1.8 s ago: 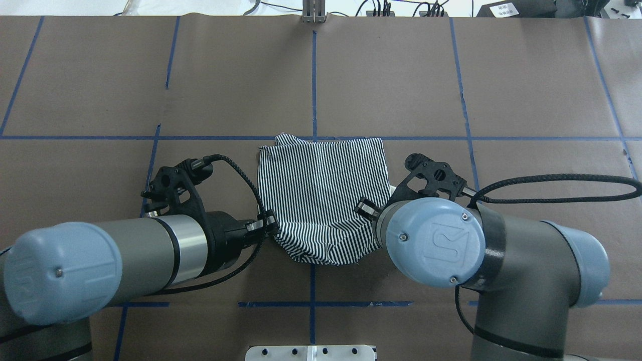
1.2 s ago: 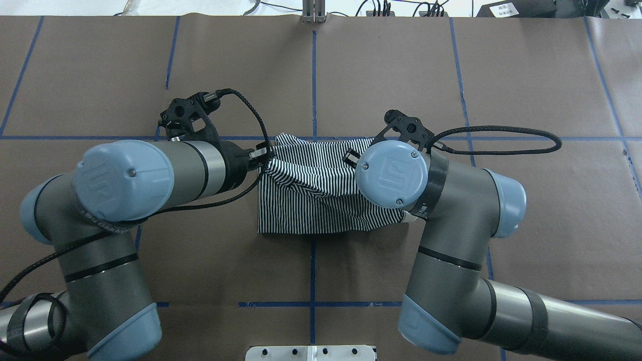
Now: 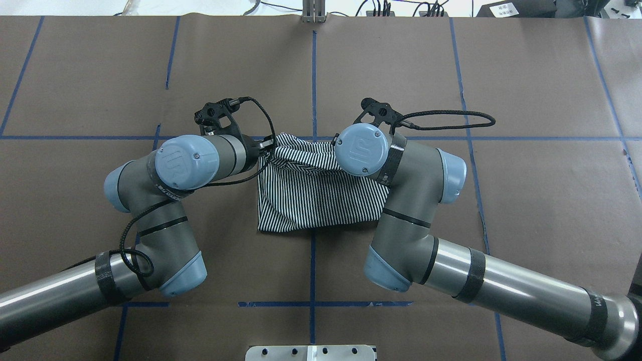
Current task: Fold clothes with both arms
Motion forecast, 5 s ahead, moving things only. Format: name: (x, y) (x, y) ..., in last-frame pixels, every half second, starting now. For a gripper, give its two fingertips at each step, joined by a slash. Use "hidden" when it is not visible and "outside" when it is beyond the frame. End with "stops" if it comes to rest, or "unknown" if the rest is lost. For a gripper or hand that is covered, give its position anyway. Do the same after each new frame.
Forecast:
robot's left gripper: (264, 148)/(266, 148) (239, 147)/(266, 144) (229, 147)/(264, 144) (228, 147)/(263, 144) (229, 146)/(264, 143) (228, 147)/(263, 144) (235, 151)/(270, 148) (257, 159)/(292, 154) (265, 165)/(299, 162) (253, 146)/(287, 144) (231, 116)/(265, 117)
robot's right gripper: (358, 153)/(362, 155) (332, 145)/(360, 155) (310, 183)/(347, 188) (317, 185)/(353, 186) (328, 158)/(362, 159) (347, 110)/(381, 112) (351, 88)/(387, 90) (361, 93)/(396, 95) (362, 94)/(398, 97) stops

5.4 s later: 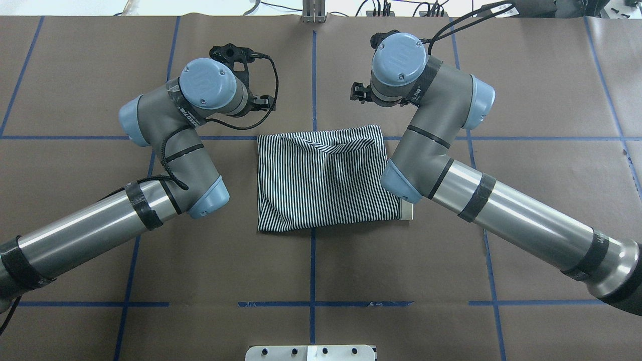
robot's left gripper: (224, 105)/(260, 108) (137, 105)/(180, 117) outside/(40, 114) outside outside outside outside outside outside stops
robot's right gripper: (368, 104)/(404, 107) (444, 114)/(484, 110) (586, 138)/(629, 127) outside outside outside outside stops

